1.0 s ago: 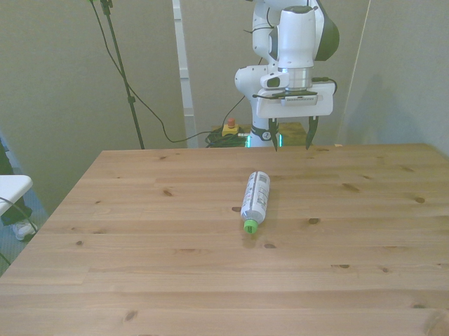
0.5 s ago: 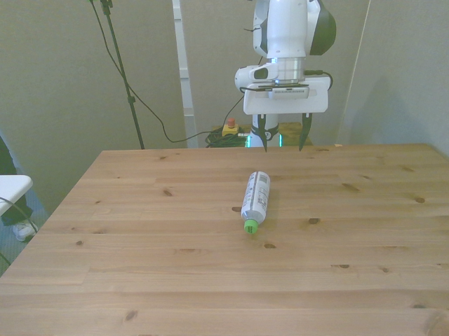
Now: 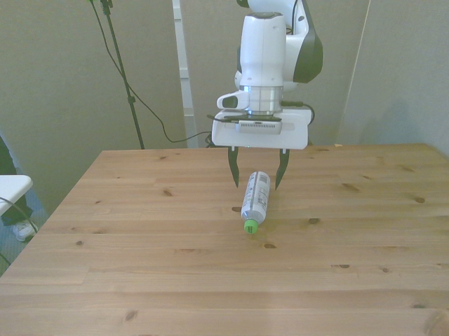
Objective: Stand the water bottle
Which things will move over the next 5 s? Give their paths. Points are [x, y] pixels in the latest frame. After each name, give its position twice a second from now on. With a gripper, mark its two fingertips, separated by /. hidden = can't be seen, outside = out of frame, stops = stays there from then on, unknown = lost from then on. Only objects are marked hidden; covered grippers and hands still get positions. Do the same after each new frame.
white-labeled water bottle with green cap: [255, 200] [255, 200] [255, 200] [255, 200] [254, 200] [257, 200] [265, 200] [271, 211] [277, 241] [283, 257] [277, 250]
white robot gripper with black fingers: [237, 188]/[276, 190] [237, 215]/[275, 220] [234, 230]/[272, 237] [236, 233]/[266, 238] [240, 234]/[259, 237] [244, 230]/[261, 233] [258, 199]/[278, 204] [266, 192]/[289, 199] [272, 217]/[298, 227] [276, 236]/[302, 246] [269, 228]/[292, 237]

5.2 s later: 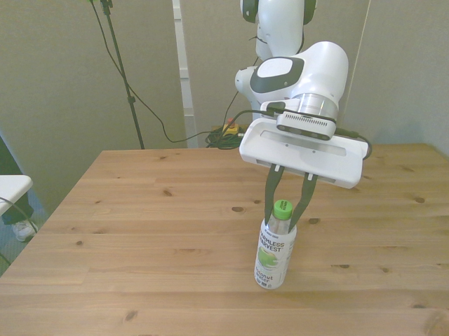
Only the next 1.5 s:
white robot gripper with black fingers: [266, 225]/[288, 233] [248, 210]/[287, 222] [248, 170]/[297, 180] [265, 158]/[309, 165]

